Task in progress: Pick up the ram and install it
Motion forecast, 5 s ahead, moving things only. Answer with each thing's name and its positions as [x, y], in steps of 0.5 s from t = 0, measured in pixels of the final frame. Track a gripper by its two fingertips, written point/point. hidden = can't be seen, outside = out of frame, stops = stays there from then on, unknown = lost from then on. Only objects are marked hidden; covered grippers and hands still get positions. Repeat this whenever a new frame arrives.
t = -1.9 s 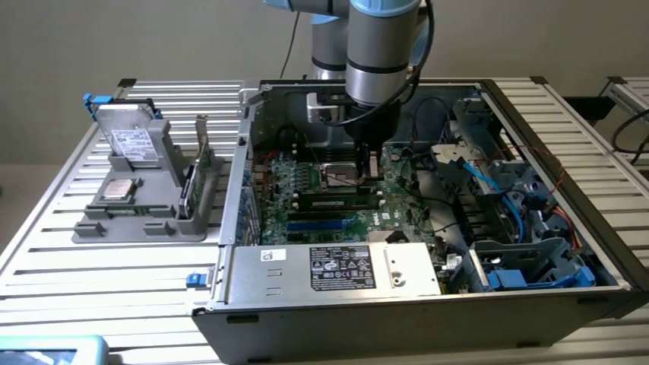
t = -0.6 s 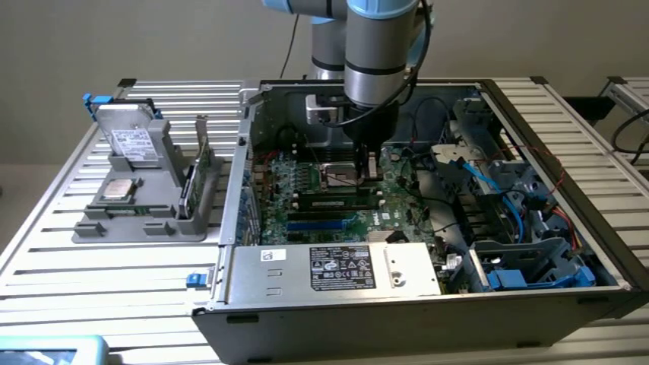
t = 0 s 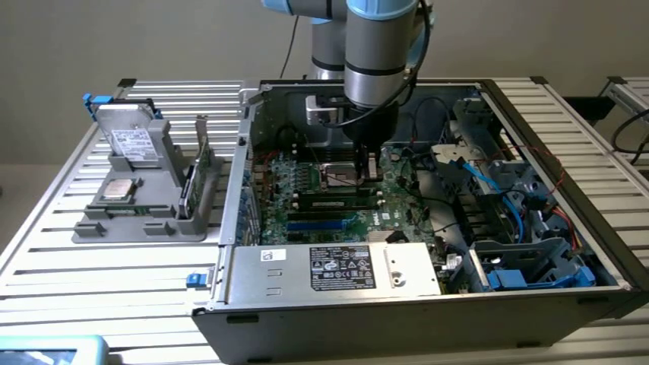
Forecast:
gripper: [362, 196]/[362, 196] [359, 192]/[359, 192] [347, 192]/[347, 192] [333, 193]/[333, 193] [329, 194]/[329, 194] stops

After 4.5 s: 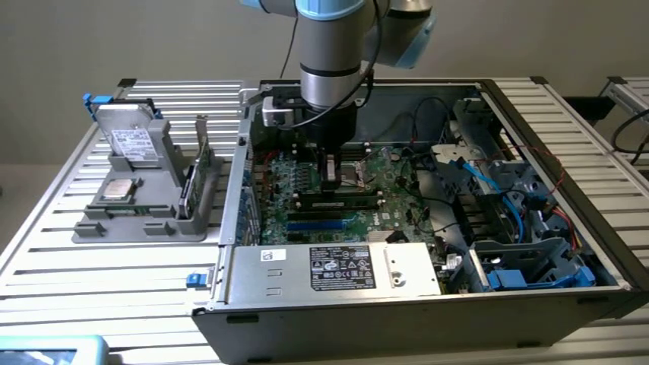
gripper: [327, 198]/[327, 198] [328, 195]/[328, 196] [332, 193]/[332, 193] [338, 190]/[338, 191] [343, 189]/[343, 189] stops

